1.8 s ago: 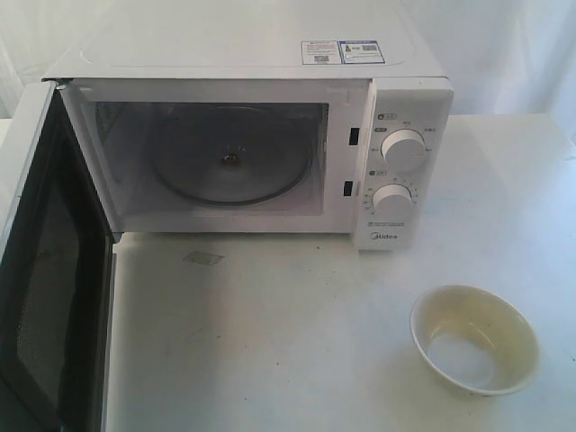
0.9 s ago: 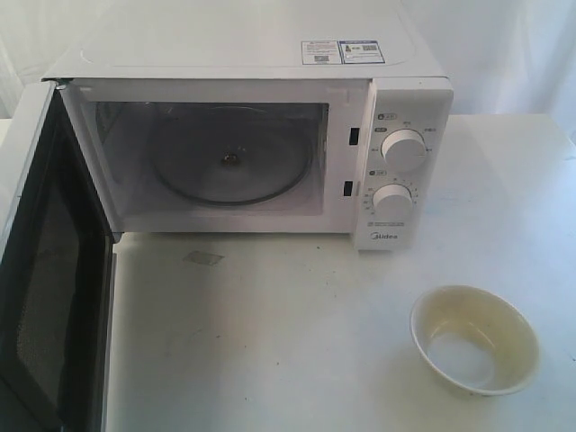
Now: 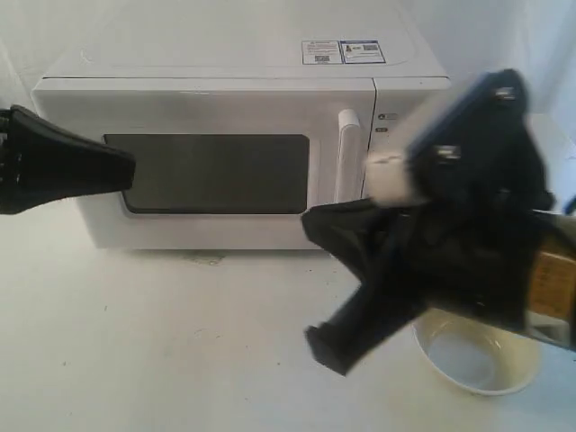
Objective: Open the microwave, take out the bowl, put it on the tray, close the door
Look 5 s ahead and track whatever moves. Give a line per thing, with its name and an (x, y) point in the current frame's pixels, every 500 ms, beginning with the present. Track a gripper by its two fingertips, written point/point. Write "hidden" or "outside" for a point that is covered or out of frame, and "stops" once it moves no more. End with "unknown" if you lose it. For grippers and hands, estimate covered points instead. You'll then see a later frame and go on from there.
robot's left gripper: (66, 180)/(69, 182) outside outside stops
robot's right gripper: (309, 221)/(309, 221) (284, 143)/(284, 143) (297, 122)/(297, 122) (300, 113)/(301, 113) (312, 108)/(312, 108) (319, 172)/(319, 172) (327, 174)/(327, 174) (328, 173)/(328, 173) (331, 170)/(331, 170) (407, 78)/(408, 78) outside

